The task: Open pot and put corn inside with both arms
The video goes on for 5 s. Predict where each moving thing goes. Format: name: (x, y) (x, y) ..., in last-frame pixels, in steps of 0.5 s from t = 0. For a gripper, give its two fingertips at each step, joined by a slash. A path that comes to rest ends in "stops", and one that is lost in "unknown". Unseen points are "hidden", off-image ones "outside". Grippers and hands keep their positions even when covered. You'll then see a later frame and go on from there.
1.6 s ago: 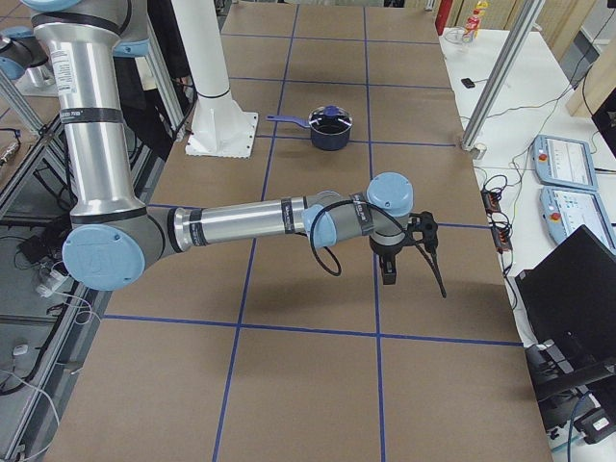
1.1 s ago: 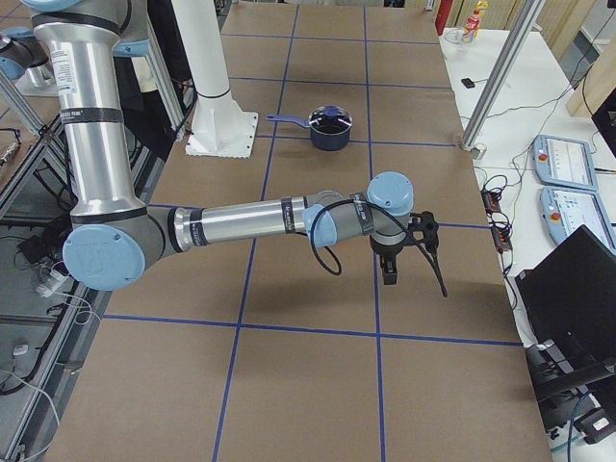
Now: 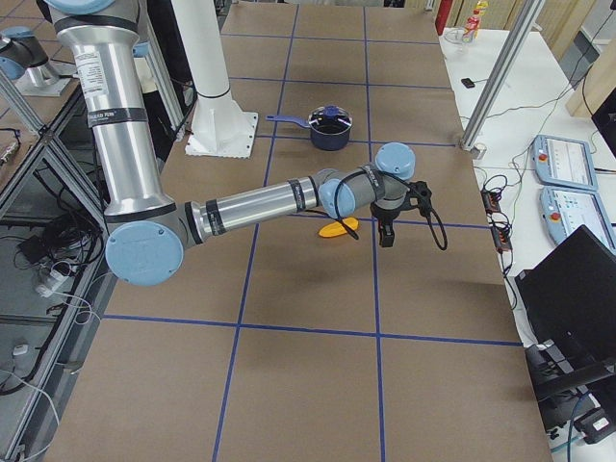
robot's left gripper: outside (364, 14)/(362, 18) (358, 34)/(356, 39) (349, 52)/(348, 60) (347, 69)/(346, 79) (348, 80)/(348, 91) (347, 88)/(346, 99) (345, 92)/(344, 104) (342, 98)/(341, 109) (339, 102)/(338, 115) (335, 106)/(333, 118)
robot's right gripper: (379, 216)/(383, 244) (369, 197)/(375, 222) (359, 197)/(366, 220) (352, 203)/(360, 224) (348, 210)/(357, 230) (343, 212)/(350, 231) (338, 216)/(345, 233) (338, 220)/(342, 231) (342, 218)/(346, 228) (350, 216)/(353, 226) (351, 216)/(354, 227)

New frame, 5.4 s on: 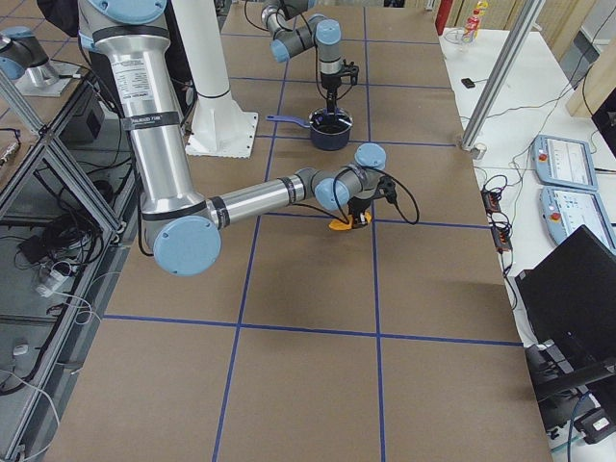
yellow corn cob: (349, 221) (354, 210) (358, 199) (364, 182) (364, 161) (359, 138) (353, 126) (347, 120) (342, 116) (338, 122) (334, 129)
glass lid with blue knob: (330, 118) (333, 109) (335, 99) (341, 82) (347, 67) (353, 59) (352, 54) (348, 51) stops
robot's left gripper: (333, 108)/(331, 118) (332, 109)/(331, 118) (336, 97)/(332, 105) (345, 70)/(339, 78) (352, 53)/(345, 60) (359, 46)/(352, 52) (355, 44)/(348, 49) (347, 41)/(341, 46) stops
robot's right gripper: (351, 217)/(354, 227) (351, 217)/(354, 227) (358, 202)/(361, 212) (365, 180)/(368, 189) (369, 156)/(370, 166) (362, 135)/(363, 143) (353, 118)/(354, 126) (349, 111)/(349, 119) (343, 113)/(343, 121) (331, 118)/(331, 125) (328, 120)/(329, 128)

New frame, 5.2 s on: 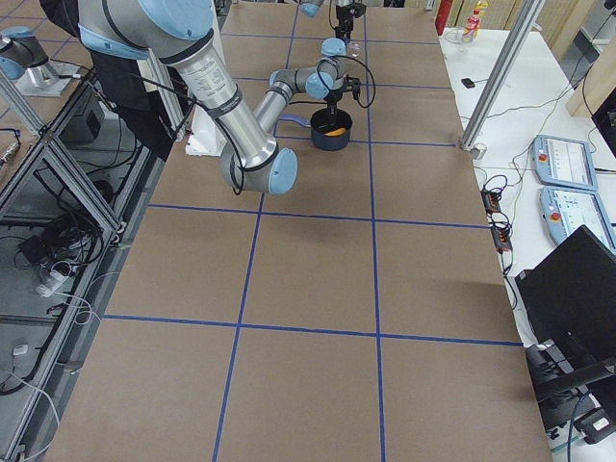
robot's left gripper: (347, 42)/(341, 47) (346, 43)/(340, 48) (345, 50)/(339, 55) (345, 51)/(339, 55) (346, 51)/(339, 56) (347, 48)/(339, 54) (354, 40)/(346, 45) (365, 16)/(357, 21) (369, 3)/(360, 9) stops
robot's right gripper: (331, 115)/(331, 127) (343, 102)/(343, 120) (353, 98)/(352, 116) (357, 93)/(356, 112) (359, 90)/(359, 109) (367, 92)/(366, 112) (388, 137)/(391, 159) (394, 188)/(400, 214) (391, 220)/(396, 249) (391, 225)/(395, 254) (394, 224)/(399, 252)

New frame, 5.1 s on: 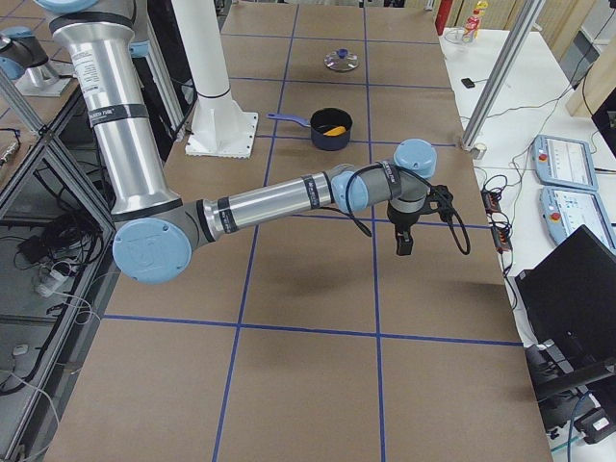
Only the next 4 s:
robot's left gripper: (368, 2)/(360, 7) (367, 1)/(360, 7) (365, 1)/(357, 6) outside/(351, 4) outside/(343, 3) stops
robot's right gripper: (395, 223)/(400, 252) (395, 224)/(400, 253) (380, 225)/(382, 254) (374, 226)/(375, 256) (374, 227)/(375, 256) (375, 229)/(376, 259) (376, 238)/(377, 268) (375, 246)/(375, 276) (375, 248)/(375, 277)

